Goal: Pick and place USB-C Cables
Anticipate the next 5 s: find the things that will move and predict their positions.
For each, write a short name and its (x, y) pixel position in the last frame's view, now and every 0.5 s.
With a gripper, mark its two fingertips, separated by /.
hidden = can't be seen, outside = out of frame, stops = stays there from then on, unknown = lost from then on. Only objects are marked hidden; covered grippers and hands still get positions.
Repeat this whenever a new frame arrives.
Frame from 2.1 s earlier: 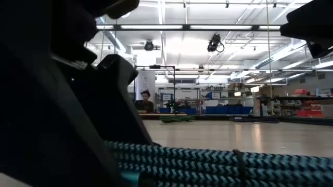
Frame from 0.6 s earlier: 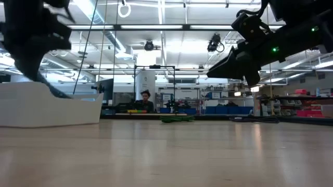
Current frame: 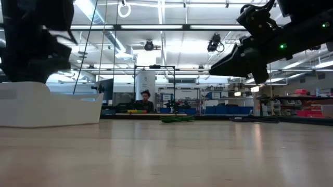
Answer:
green cable bundle: (177, 119) (177, 119) (177, 119) (177, 119) (177, 119) (180, 119) (166, 87) (89, 47) (45, 71) (43, 88) hidden
robot's left gripper: (27, 96)/(36, 100) (104, 36)/(115, 31) (170, 68)/(179, 64) (180, 101)/(192, 98) (168, 118)/(181, 118) (172, 123)/(177, 123) (160, 88)/(161, 88) (86, 47)/(87, 46) (38, 69)/(40, 69) (48, 96)/(49, 96) (49, 108)/(51, 108)
robot's right gripper: (210, 72)/(211, 69) (234, 81)/(232, 80) (257, 86)/(254, 91) (253, 87)/(251, 90) (251, 83)/(249, 87) (250, 81)/(249, 86) (251, 81)/(249, 85) (243, 84)/(243, 87) stops

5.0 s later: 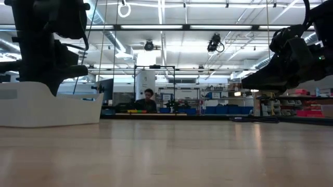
dark purple cable bundle: (254, 119) (254, 119) (254, 119) (254, 119) (254, 119) (254, 119) (254, 119) (254, 119) (246, 112) (224, 95) (203, 76)
robot's left gripper: (49, 108)/(51, 108) (32, 105)/(44, 108) (64, 63)/(78, 61) (107, 49)/(115, 42) (149, 60)/(156, 57) (156, 76)/(163, 73) stops
robot's right gripper: (242, 82)/(241, 85) (242, 82)/(241, 86) (243, 83)/(242, 86) (240, 80)/(239, 83) (214, 75)/(213, 77) (233, 85)/(234, 84) (247, 94)/(251, 94) (249, 113)/(251, 112) (251, 125)/(251, 125) (221, 113)/(221, 113) (203, 63)/(203, 63)

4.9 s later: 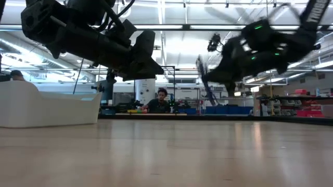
dark purple cable bundle: (206, 81) (193, 59) (181, 41) (174, 42) (168, 44) (78, 55) (50, 72) (51, 82) hidden hidden hidden
robot's left gripper: (156, 75)/(163, 72) (169, 75)/(173, 74) (174, 68)/(182, 61) (185, 65)/(190, 62) (176, 62)/(177, 61) (84, 69)/(84, 69) (46, 85)/(47, 85) (44, 95)/(45, 95) (36, 99)/(43, 101) (81, 55)/(91, 48) (112, 43)/(119, 36)
robot's right gripper: (202, 79)/(202, 80) (193, 33)/(193, 34) (178, 40)/(177, 40) (175, 40)/(175, 40) (180, 27)/(177, 33) (189, 22)/(184, 28) (186, 35)/(182, 41) (203, 27)/(195, 35) (244, 20)/(233, 29) (265, 64)/(258, 69) (264, 41)/(263, 42)

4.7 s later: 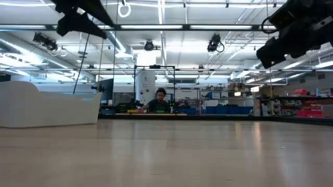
robot's left gripper: (106, 37)/(113, 27) (121, 53)/(126, 47) (116, 51)/(116, 50) (88, 41)/(88, 41) (78, 38)/(77, 37) (78, 37)/(77, 37) (78, 37)/(77, 36) (78, 37)/(76, 36) (78, 37)/(77, 36) (77, 36)/(76, 36) (75, 35)/(73, 34)
robot's right gripper: (261, 54)/(257, 58) (267, 41)/(267, 41) (271, 35)/(270, 36) (264, 39)/(264, 39) (264, 39)/(264, 39) (264, 39)/(264, 39) (253, 49)/(253, 49) stops

